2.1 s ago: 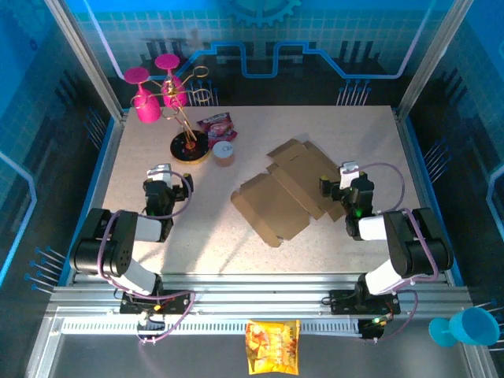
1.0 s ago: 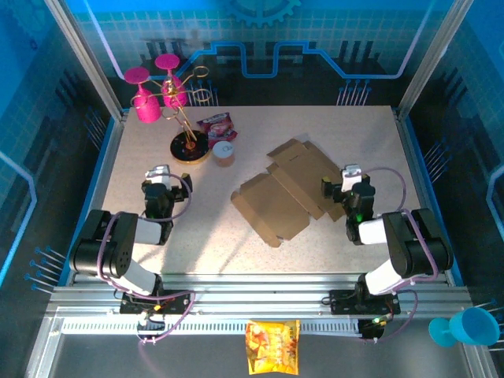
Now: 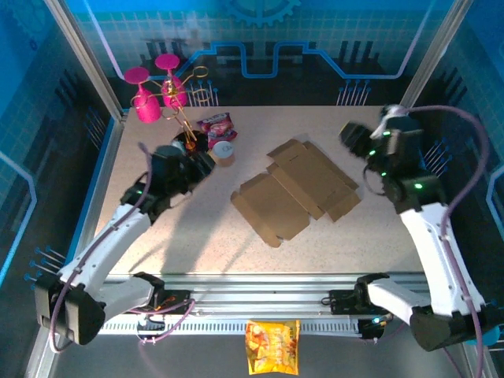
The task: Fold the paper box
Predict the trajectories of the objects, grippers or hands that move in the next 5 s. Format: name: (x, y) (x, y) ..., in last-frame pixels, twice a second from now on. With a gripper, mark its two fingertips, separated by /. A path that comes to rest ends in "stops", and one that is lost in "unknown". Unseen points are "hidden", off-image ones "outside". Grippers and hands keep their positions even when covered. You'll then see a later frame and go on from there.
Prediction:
brown cardboard box: (293, 191) (293, 191) (293, 191) (293, 191) (285, 192) (271, 193) stops
robot's left gripper: (203, 172)/(212, 162) (239, 218)/(245, 213) (238, 210)/(246, 201) (253, 213)/(261, 206) (262, 215)/(267, 211) (234, 210)/(241, 207) (266, 217)/(273, 215) stops
robot's right gripper: (347, 128)/(357, 134) (312, 218)/(320, 227) (298, 205)/(303, 211) (334, 179)/(339, 187) (323, 194)/(328, 201) (329, 186)/(338, 195) (323, 203)/(333, 209) (320, 210)/(330, 215) (319, 210)/(326, 214) (318, 203)/(325, 207) (330, 197)/(340, 204)

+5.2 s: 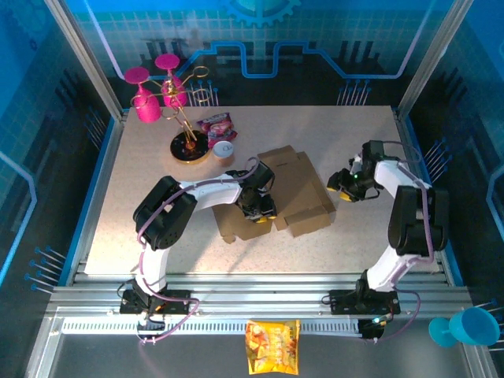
brown cardboard box: (269, 194) (268, 195) (267, 195) (267, 196) (267, 196) (267, 194) (272, 190) (269, 187) (283, 175) (308, 162) (340, 160)
robot's left gripper: (265, 220)/(272, 218) (264, 221)/(271, 219) (272, 221)/(283, 214) (281, 230)/(290, 221) (285, 229)/(290, 223) (287, 224)/(287, 224) (295, 199)/(295, 199) (288, 190)/(288, 190) (288, 189)/(288, 189) (258, 189)/(267, 175) (228, 178)/(236, 164)
robot's right gripper: (329, 189)/(339, 196) (320, 191)/(331, 197) (321, 202)/(331, 209) (318, 201)/(327, 210) (319, 201)/(328, 209) (322, 199)/(331, 207) (336, 162)/(348, 174) (326, 162)/(333, 180) (316, 168)/(317, 170) (351, 114)/(351, 114) (314, 132)/(315, 132)

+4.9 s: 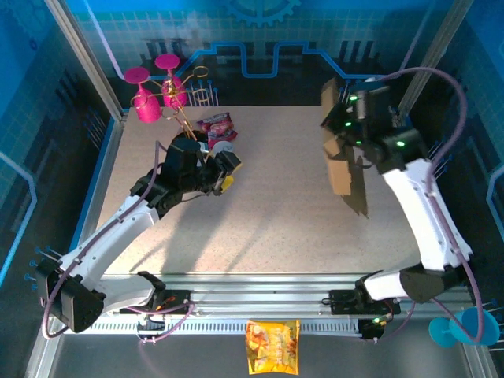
brown cardboard box: (344, 153) (324, 191) (315, 185) (306, 177) (306, 181) (294, 184) (291, 189) (284, 191) (281, 189) (279, 187) (278, 185)
robot's left gripper: (233, 178)/(241, 164) (231, 186)/(237, 179) (258, 183)/(264, 177) (259, 179)/(274, 174) (260, 187)/(285, 191) (258, 166)/(291, 175) (261, 160)/(274, 163) (259, 165)/(260, 165) (249, 162)/(249, 162) stops
robot's right gripper: (333, 116)/(333, 116) (292, 164)/(293, 165) (293, 155)/(293, 155) (291, 146)/(292, 146) (297, 143)/(297, 143) (301, 130)/(301, 131) (303, 142)/(303, 143) (304, 139)/(307, 160) (306, 132)/(302, 155) (283, 126)/(282, 141) (281, 132)/(280, 138)

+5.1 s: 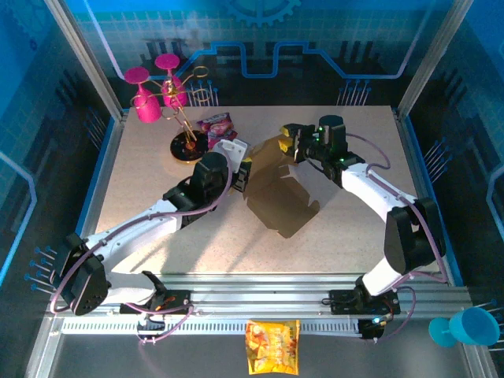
brown cardboard box: (277, 184) (277, 184) (276, 182) (280, 178) (286, 176) (292, 181) (293, 182) (292, 183) (293, 180) (295, 179) (299, 179)
robot's left gripper: (248, 159)/(248, 159) (246, 158)/(246, 158) (246, 158)/(247, 158) (233, 155)/(252, 162) (229, 148)/(240, 138) (255, 141)/(263, 129) (266, 149)/(274, 137) (269, 152)/(278, 140) (273, 142)/(276, 138) (212, 144)/(214, 139) (243, 185)/(247, 177)
robot's right gripper: (281, 131)/(280, 140) (281, 132)/(280, 137) (277, 135)/(277, 139) (281, 136)/(281, 137) (300, 129)/(300, 129) (303, 139)/(303, 139) (305, 138)/(305, 138) (304, 140)/(304, 140) (304, 140)/(304, 140) (320, 135)/(320, 136) (318, 135)/(318, 135)

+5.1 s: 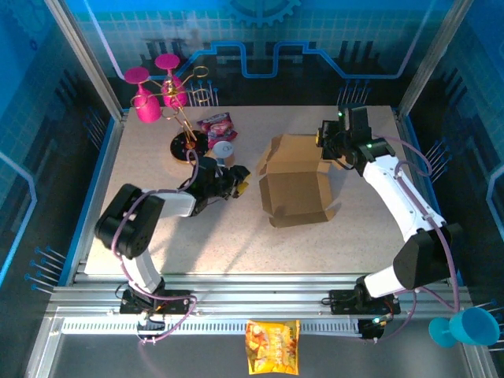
brown cardboard box: (299, 179) (299, 180) (299, 179) (299, 179) (298, 179) (298, 179) (301, 183) (303, 188) (304, 191) (304, 193) (304, 187)
robot's left gripper: (247, 183)/(251, 174) (260, 179)/(261, 169) (258, 188)/(260, 177) (258, 185)/(260, 175) (264, 185)/(267, 174) (264, 181)/(265, 178) (248, 200)/(253, 188) (218, 191)/(223, 185) (244, 185)/(256, 185) (250, 183)/(261, 185) (253, 190)/(264, 193)
robot's right gripper: (318, 136)/(318, 136) (318, 137)/(318, 137) (319, 137)/(319, 137) (318, 137)/(318, 137) (317, 136)/(317, 136) (317, 138)/(317, 138) (312, 138)/(312, 139) (300, 151)/(300, 152) (298, 151)/(298, 152) (295, 152)/(295, 152) (290, 151)/(290, 151)

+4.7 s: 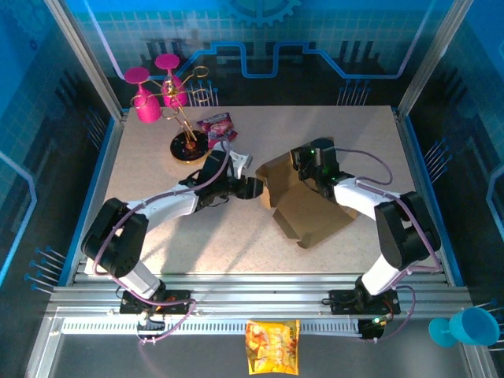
brown cardboard box: (305, 194) (305, 187) (306, 186) (305, 183) (303, 181) (301, 178) (298, 174) (294, 169) (287, 165) (286, 162) (285, 160)
robot's left gripper: (252, 184)/(263, 187) (256, 191)/(266, 194) (263, 193)/(273, 197) (264, 195)/(273, 198) (265, 189)/(273, 191) (263, 183)/(273, 185) (260, 176)/(273, 178) (258, 171)/(265, 171) (253, 164)/(261, 163) (255, 159)/(258, 159) (253, 155)/(258, 155)
robot's right gripper: (292, 153)/(292, 153) (290, 154)/(290, 154) (291, 153)/(291, 154) (291, 152)/(291, 152) (291, 152)/(291, 153) (292, 151)/(292, 151) (293, 149)/(293, 149) (289, 144)/(289, 144) (284, 139)/(284, 139) (283, 135)/(283, 136) (281, 133)/(281, 133)

